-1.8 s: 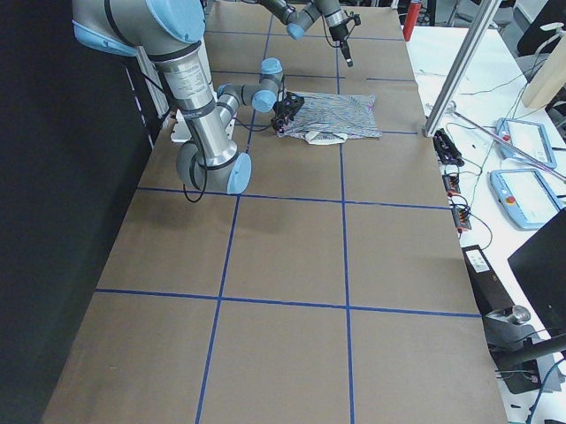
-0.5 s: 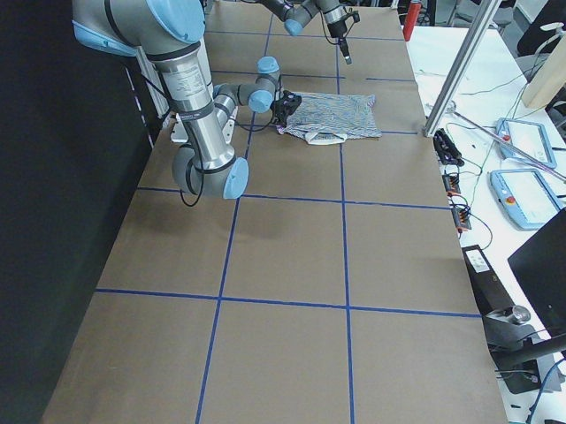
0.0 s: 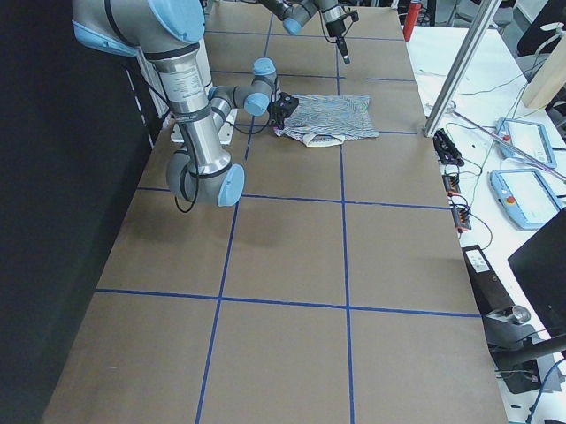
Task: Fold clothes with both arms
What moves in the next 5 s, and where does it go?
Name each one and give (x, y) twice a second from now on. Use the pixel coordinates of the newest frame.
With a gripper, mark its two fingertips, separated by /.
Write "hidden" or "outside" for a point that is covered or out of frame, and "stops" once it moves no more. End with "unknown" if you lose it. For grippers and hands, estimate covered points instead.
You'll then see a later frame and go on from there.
striped shirt: (326, 119) (325, 120) (323, 120) (322, 121) (322, 121) (322, 121) (320, 121) (313, 119) (319, 120) (330, 122) (335, 123)
robot's left gripper: (347, 64)/(348, 65) (324, 74)/(326, 75) (287, 88)/(290, 91) (278, 93)/(281, 96) (273, 96)/(276, 100) (271, 98)/(272, 101) (272, 99)/(272, 100) (269, 83)/(269, 83) (293, 77)/(293, 77) (333, 84)/(333, 84) (368, 80)/(369, 82)
robot's right gripper: (283, 128)/(283, 129) (281, 128)/(281, 129) (280, 128)/(280, 128) (280, 129)/(280, 129) (280, 129)/(280, 129) (280, 129)/(280, 129) (280, 130)/(280, 130) (274, 126)/(274, 127) (307, 118)/(306, 119) (345, 124)/(344, 124) (369, 127)/(364, 134)

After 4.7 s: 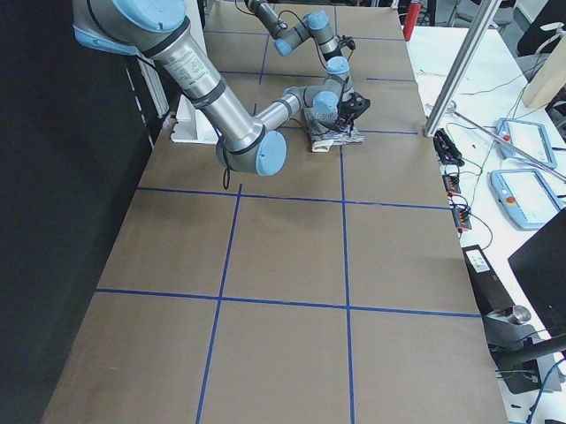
robot's left gripper: (348, 87)/(348, 87) (371, 76)/(372, 80) (359, 86)/(359, 87) (327, 104)/(327, 104) (333, 114)/(333, 114) (359, 106)/(359, 106) (377, 89)/(377, 89) (376, 72)/(376, 72) stops
robot's right gripper: (353, 129)/(352, 130) (375, 123)/(367, 132) (375, 119)/(363, 134) (372, 120)/(360, 136) (370, 122)/(359, 137) (366, 123)/(355, 139) (354, 120)/(343, 135) (341, 121)/(336, 129) (351, 122)/(349, 124) (362, 118)/(353, 128) (361, 119)/(352, 129)

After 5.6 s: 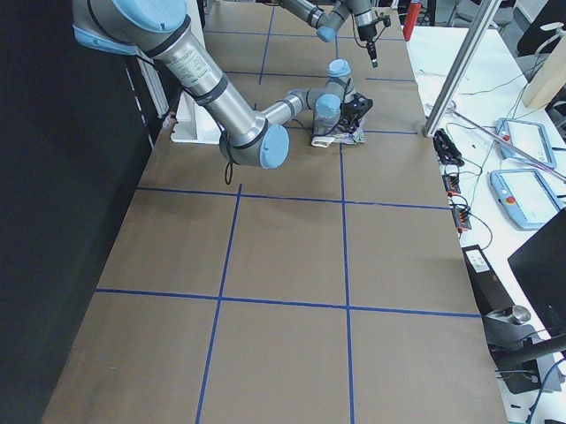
robot's left gripper: (375, 69)/(375, 69) (375, 69)/(375, 69) (375, 67)/(375, 67) (374, 67)/(374, 67) (362, 60)/(362, 60) (363, 31)/(363, 31) outside/(363, 0) outside outside/(328, 2) outside/(321, 3) outside/(320, 2)
robot's right gripper: (358, 126)/(353, 131) (357, 130)/(357, 130) (365, 135)/(365, 135) (374, 132)/(368, 139) (385, 149)/(376, 166) (398, 196)/(398, 220) (392, 235)/(400, 263) (367, 249)/(374, 278) (347, 264)/(351, 294) (336, 271)/(340, 301) (335, 261)/(341, 291)

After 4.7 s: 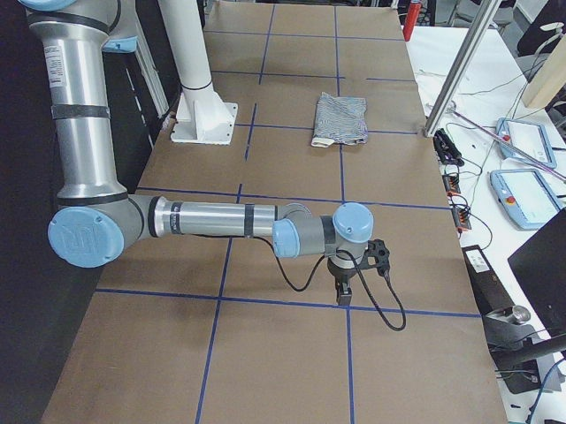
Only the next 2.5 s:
robot's right gripper: (336, 269)/(340, 299) (335, 257)/(341, 287) (337, 250)/(345, 279) stops

